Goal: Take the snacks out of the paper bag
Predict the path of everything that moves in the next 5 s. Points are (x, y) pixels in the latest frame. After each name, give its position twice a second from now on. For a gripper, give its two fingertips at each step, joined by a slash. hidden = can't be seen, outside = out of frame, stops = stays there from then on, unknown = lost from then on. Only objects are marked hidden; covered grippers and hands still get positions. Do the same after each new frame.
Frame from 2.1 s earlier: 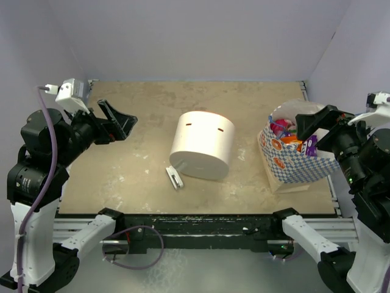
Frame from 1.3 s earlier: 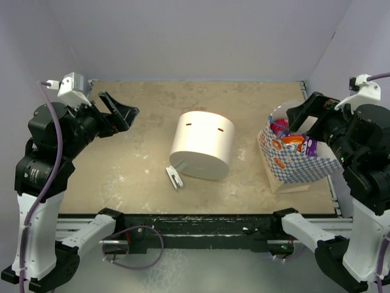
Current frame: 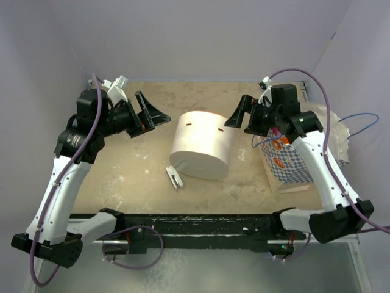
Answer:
white cylindrical container: (202, 145) (199, 145) (183, 143) (154, 143) (122, 146) stops
small white stapler: (174, 178) (174, 178) (170, 180) (167, 182) stops
blue checkered paper bag: (302, 146) (302, 146) (302, 146) (302, 146) (302, 146) (302, 146) (302, 146) (302, 146) (298, 146) (272, 147) (232, 147)
purple snack packet: hidden hidden (309, 148) (309, 148) (309, 148) hidden hidden hidden (306, 146) (281, 145) (239, 148)
orange Fox's candy packet: (293, 145) (293, 145) hidden (293, 145) (293, 145) hidden hidden hidden hidden hidden (221, 147)
red snack packet: (283, 128) (283, 128) hidden (283, 128) (283, 128) hidden hidden hidden hidden hidden (209, 135)
robot's left gripper: (155, 126)/(169, 118) (159, 124)/(173, 115) (158, 120)/(173, 110) (145, 111)/(162, 103) (125, 123)/(145, 122) (141, 132)/(158, 130) (149, 131)/(163, 130) (145, 137)/(159, 136) (143, 141)/(158, 140) (141, 141)/(156, 141) (135, 142)/(151, 142)
robot's right gripper: (227, 124)/(244, 130) (220, 126)/(237, 133) (201, 133)/(216, 140) (164, 139)/(180, 144) (140, 142)/(157, 146) (203, 141)/(225, 136) (243, 136)/(271, 129) (251, 135)/(274, 124) (257, 121)/(257, 121) (202, 128)/(202, 128) (150, 124)/(158, 124)

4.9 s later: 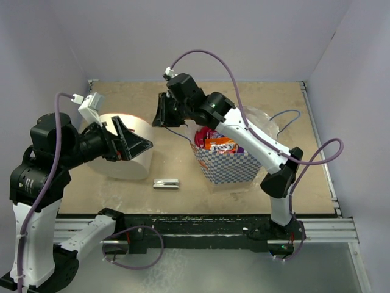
blue checkered paper bag: (232, 147) (232, 148) (232, 148) (230, 147) (220, 145) (207, 136) (206, 134) (205, 137) (204, 142) (199, 153) (192, 152)
purple snack packet: (239, 148) (243, 148) (243, 148) (242, 147) (232, 145) (216, 143) (214, 142) (211, 146) (205, 151) (192, 165) (182, 165)
orange Fox's candy packet: (221, 146) (222, 147) (222, 147) (221, 147) (212, 142) (199, 133) (198, 130) (199, 132) (199, 134) (194, 144) (189, 146)
pink-purple Fox's berries packet: (222, 139) (223, 139) (223, 139) (222, 138) (213, 135) (202, 127) (202, 124) (204, 128) (205, 135) hidden hidden
red snack packet: (208, 136) (211, 132) (211, 132) (211, 131) (204, 128) (197, 119) (197, 117) (199, 117) (199, 118) (201, 129) (198, 132)
robot's left gripper: (135, 142)/(152, 142) (144, 134)/(159, 130) (170, 129)/(179, 119) (190, 127)/(191, 126) (178, 110)/(178, 110) (184, 83)/(184, 83) (187, 82)/(187, 82) (193, 65)/(193, 65) (208, 83)/(208, 83) (206, 101)/(206, 101) (204, 99)/(204, 99)
robot's right gripper: (153, 124)/(157, 124) (177, 111)/(200, 107) (205, 116)/(230, 112) (230, 116)/(257, 113) (225, 116)/(251, 115) (236, 119)/(263, 121) (250, 136)/(268, 140) (241, 140)/(241, 140) (224, 156)/(225, 156) (231, 137)/(250, 136) (220, 126)/(239, 118)

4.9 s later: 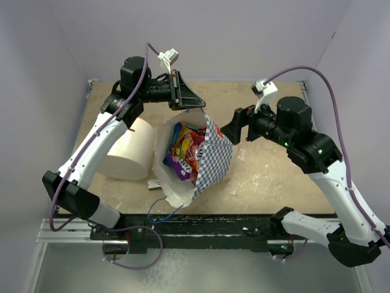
blue checkered paper bag: (191, 155) (193, 144) (196, 139) (195, 143) (194, 145) (195, 146) (195, 147) (196, 149) (196, 149) (197, 146) (197, 145)
purple snack packet: (179, 167) (192, 159) (197, 155) (196, 158) (196, 160) (197, 159) (198, 158) (201, 153) (214, 139) (255, 109) (267, 109)
orange Fox's candy packet: (189, 148) (190, 140) (189, 135) (188, 137) (187, 138) (187, 138) (186, 140) (187, 142) stops
pink-purple Fox's berries packet: hidden (198, 139) (197, 137) (196, 140) (195, 142) (195, 144) (195, 147) stops
red snack packet: (199, 136) (195, 122) (198, 117) (196, 119) (196, 120) (196, 121) (196, 122) (196, 124) (197, 124) (204, 127) (206, 127)
robot's left gripper: (205, 102)/(205, 102) (198, 88)/(198, 88) (201, 97)/(201, 97) (201, 99)/(201, 99) (201, 100)/(201, 100) (201, 102)/(201, 102) (199, 106)/(199, 106) (195, 110)/(195, 110) (194, 110)/(194, 110) (195, 111)/(195, 111) (195, 114)/(195, 114)
robot's right gripper: (222, 128)/(241, 119) (222, 118)/(244, 112) (219, 136)/(233, 116) (200, 164)/(201, 144) (202, 172)/(201, 153) (196, 166)/(196, 156) (197, 162)/(197, 162) (200, 148)/(200, 148) (222, 139)/(222, 139) (262, 108)/(262, 108) (273, 102)/(273, 102)

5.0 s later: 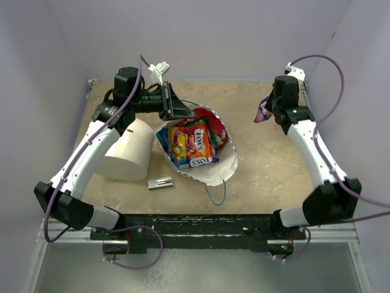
purple snack packet: (268, 109) (268, 120) (272, 129) stops
robot's right gripper: (273, 102)/(273, 102) (262, 114)/(262, 114) (279, 126)/(289, 135) (254, 139)/(266, 143) (223, 125)/(236, 122) (186, 149)/(200, 146) (200, 142)/(207, 142) (199, 143)/(209, 143) (198, 145)/(211, 146) (190, 146)/(202, 145) (197, 146)/(197, 146)

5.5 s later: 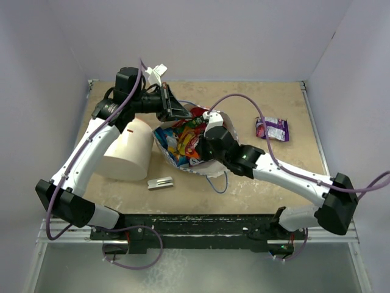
purple snack packet: (272, 129) (272, 129) hidden (272, 129) (272, 129) (272, 129) (273, 128) (282, 128) (283, 128) (282, 127) hidden
orange Fox's candy packet: (193, 143) (204, 141) (210, 124) (242, 100) (249, 107) (255, 114) (262, 120) (268, 125) (268, 126) (256, 132) (255, 133)
robot's right gripper: (196, 148)/(196, 148) (198, 141)/(198, 141) (208, 122)/(208, 122) (252, 88)/(252, 88) (273, 90)/(273, 90) (265, 106)/(265, 106) (270, 122)/(270, 122) (281, 126)/(281, 126) (280, 127)/(284, 128) (277, 122)/(288, 126) (237, 134)/(247, 135)

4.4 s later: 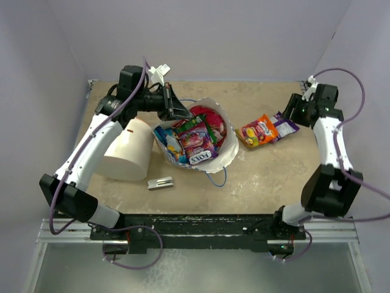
blue checkered paper bag: (197, 136) (197, 136) (196, 142) (195, 146) (195, 146) (195, 145) (195, 143) stops
pink-purple Fox's berries packet: (197, 143) (197, 143) (197, 146) (197, 148) (197, 149) (197, 149) (195, 149) (196, 146) (197, 141) (217, 125) (247, 101)
robot's right gripper: (280, 117)/(292, 121) (244, 137)/(254, 139) (196, 140)/(206, 135) (192, 144)/(204, 139) (199, 148)/(211, 146) (200, 157)/(216, 153) (198, 155)/(210, 152) (202, 150)/(203, 150) (203, 145)/(203, 145) (226, 131)/(227, 131) (262, 97)/(262, 97)

